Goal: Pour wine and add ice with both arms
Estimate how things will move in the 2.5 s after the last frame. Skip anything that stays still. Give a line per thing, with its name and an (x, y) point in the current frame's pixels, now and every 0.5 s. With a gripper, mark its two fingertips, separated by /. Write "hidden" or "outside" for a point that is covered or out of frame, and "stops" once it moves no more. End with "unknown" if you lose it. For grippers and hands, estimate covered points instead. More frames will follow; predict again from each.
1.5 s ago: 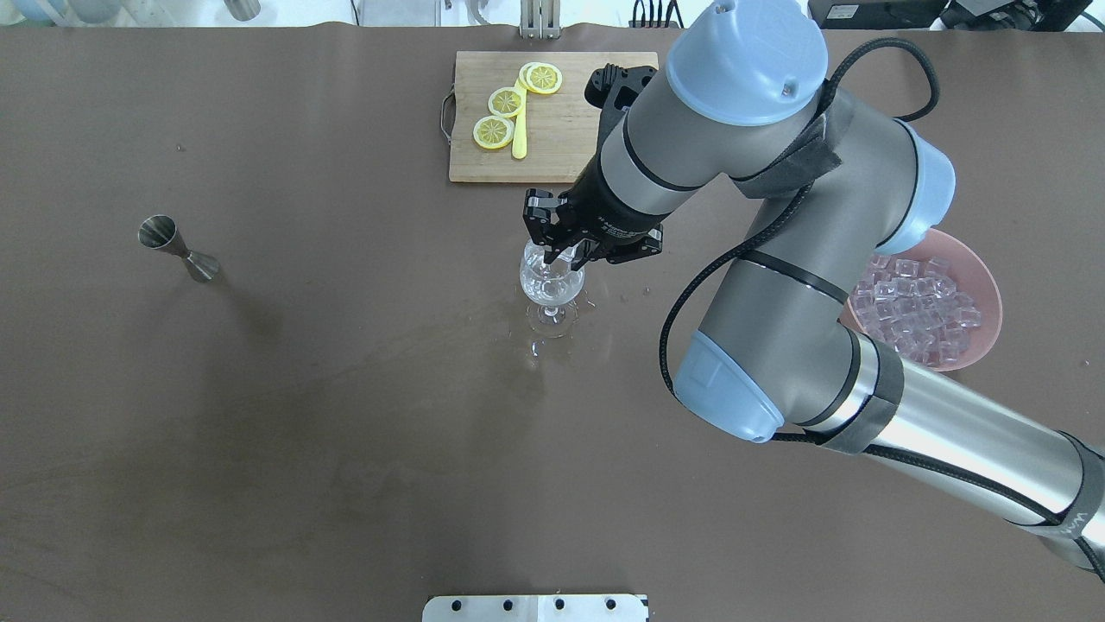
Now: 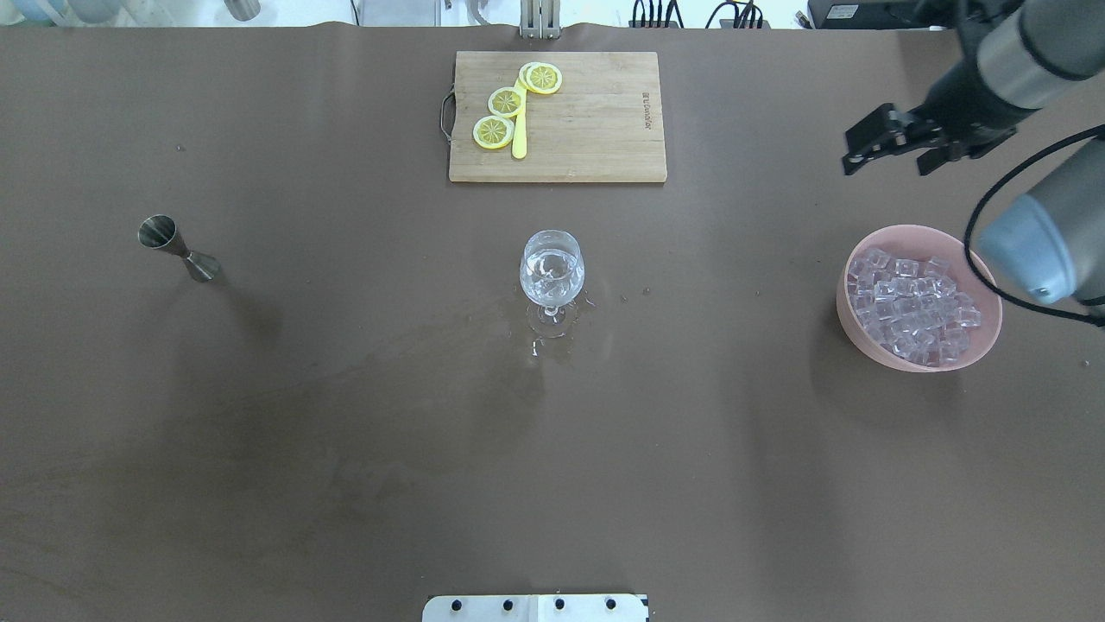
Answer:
robot's right gripper: (846, 172)/(915, 172) (1071, 188)/outside outside outside outside outside

